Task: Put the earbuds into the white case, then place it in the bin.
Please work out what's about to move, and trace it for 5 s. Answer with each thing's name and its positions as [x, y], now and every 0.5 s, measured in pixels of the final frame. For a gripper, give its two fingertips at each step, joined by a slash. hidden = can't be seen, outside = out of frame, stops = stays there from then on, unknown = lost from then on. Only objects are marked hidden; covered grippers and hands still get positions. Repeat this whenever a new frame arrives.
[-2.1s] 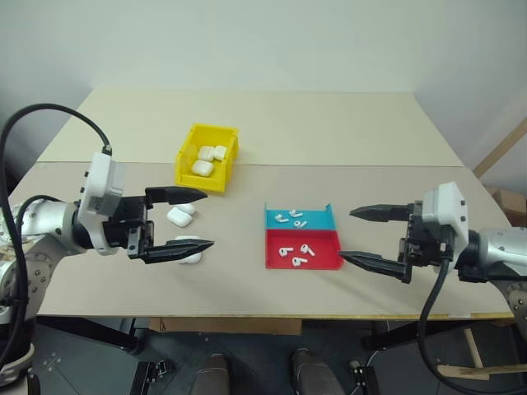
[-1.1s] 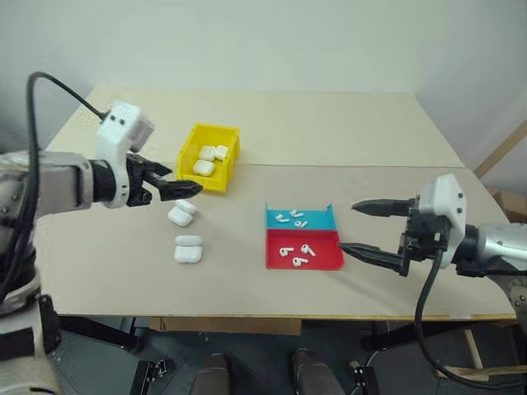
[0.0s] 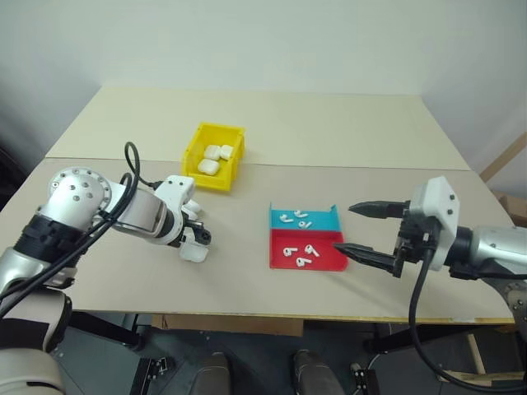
white earbud charging case: [194, 249] [194, 249] [194, 249] [194, 249] [193, 247] [196, 229] [229, 174] [238, 201] [245, 223] stops
left gripper: [186, 230]/[209, 241] [182, 236]/[205, 245] [182, 242]/[207, 250] [182, 246]/[208, 253] [181, 248]/[207, 253] [183, 231]/[208, 236] [221, 170]/[249, 188] [241, 191]/[252, 221] [258, 208]/[256, 248] [262, 207]/[259, 250] [260, 204]/[260, 249]
right gripper: [348, 209]/[332, 244] [346, 214]/[329, 249] [344, 213]/[327, 249] [342, 212]/[325, 248] [341, 212]/[323, 248] [338, 210]/[321, 247] [330, 193]/[316, 229] [321, 221]/[313, 245] [313, 244]/[310, 257] [310, 245]/[304, 255] [306, 246]/[300, 255]

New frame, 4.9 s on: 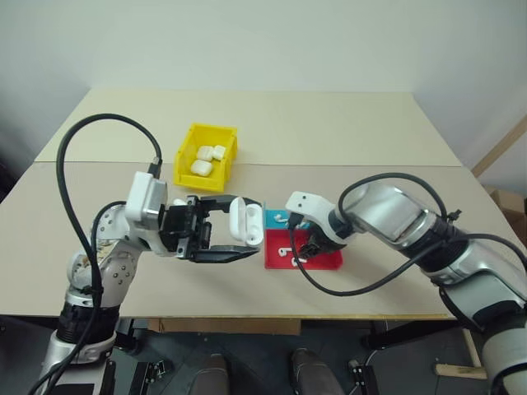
white earbud charging case: [246, 221] [247, 220] [247, 218] [246, 213] [247, 212] [245, 209] [245, 208] [245, 211] [246, 212] [246, 212] [235, 211]
white earbud: hidden hidden hidden [312, 172] [277, 169] [255, 179] [250, 186] [249, 191] [249, 194] [253, 199] [243, 202]
left gripper: [260, 204]/[259, 249] [261, 203]/[260, 248] [261, 201]/[260, 246] [261, 196]/[258, 241] [264, 197]/[259, 241] [257, 192]/[255, 239] [256, 191]/[254, 237] [257, 194]/[254, 239] [257, 195]/[255, 239] [259, 197]/[254, 240] [253, 196]/[244, 239]
right gripper: [306, 246]/[300, 255] [305, 246]/[299, 253] [309, 225]/[304, 232] [315, 165]/[308, 174] [273, 161]/[268, 174] [252, 171]/[246, 186] [247, 178]/[242, 192] [246, 182]/[241, 197] [247, 184]/[241, 200] [255, 181]/[246, 206] [271, 167]/[257, 207]

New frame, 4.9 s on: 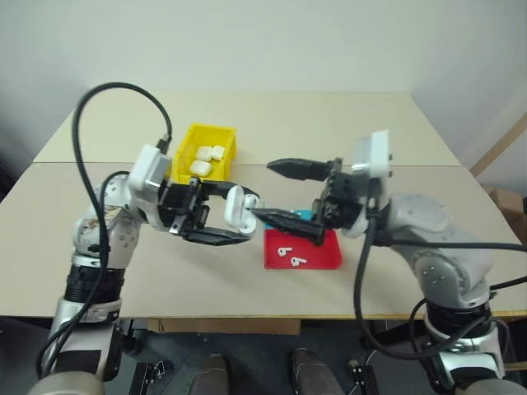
white earbud charging case: [241, 210] [208, 214] [222, 214] [229, 213] [228, 211] [225, 209] [232, 204] [231, 202] [231, 202] [233, 201] [236, 199]
white earbud: [249, 202] [218, 206] [231, 206] [237, 204] [236, 202] [233, 200] [241, 195] [240, 193] [239, 193] [241, 191] [243, 188]
white earbud: [294, 214] [292, 213] [290, 213] [289, 213] [289, 213] [285, 187] [299, 155] [263, 171] [242, 188] [238, 196] [238, 197]
left gripper: [259, 196]/[250, 238] [228, 198]/[220, 243] [239, 199]/[233, 243] [245, 197]/[240, 240] [244, 196]/[239, 238] [242, 193]/[237, 237] [249, 188]/[243, 234] [248, 185]/[243, 231] [246, 185]/[243, 229] [248, 184]/[245, 228] [252, 184]/[248, 226]
right gripper: [267, 165]/[250, 211] [286, 174]/[283, 191] [288, 200]/[290, 209] [287, 209]/[291, 218] [286, 210]/[289, 218] [285, 184]/[283, 191] [298, 149]/[293, 160] [261, 165]/[256, 178] [240, 182]/[236, 195] [236, 189]/[231, 203] [237, 190]/[232, 204]

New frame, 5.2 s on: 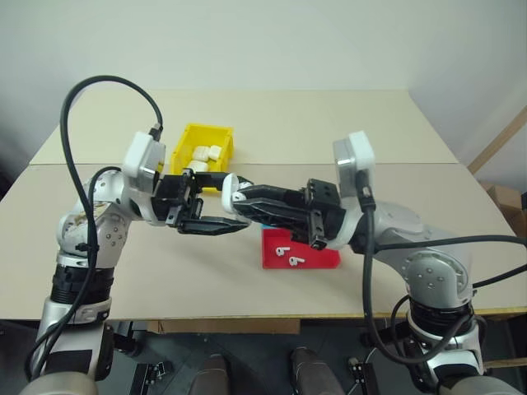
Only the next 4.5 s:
white earbud charging case: [237, 198] [238, 197] [240, 195] [241, 193] [247, 190] [248, 190] [249, 189] [225, 167] [207, 139] [206, 136]
white earbud: [245, 187] [246, 186] [247, 185] [248, 184] [254, 183] hidden hidden hidden hidden hidden
white earbud: [239, 197] [241, 199] [245, 200] [248, 202] [254, 200] hidden hidden hidden hidden hidden
left gripper: [253, 184]/[249, 225] [253, 182]/[250, 223] [254, 181]/[252, 221] [254, 179]/[253, 219] [261, 177]/[258, 217] [257, 175]/[256, 215] [251, 171]/[255, 212] [220, 153]/[236, 183] [196, 135]/[220, 147] [196, 137]/[217, 141]
right gripper: [237, 191]/[232, 205] [245, 192]/[239, 213] [253, 194]/[247, 222] [261, 196]/[254, 232] [282, 141]/[281, 145] [266, 146]/[265, 150] [265, 156]/[265, 160] [302, 175]/[302, 179] [304, 196]/[304, 199] [301, 195]/[301, 198]

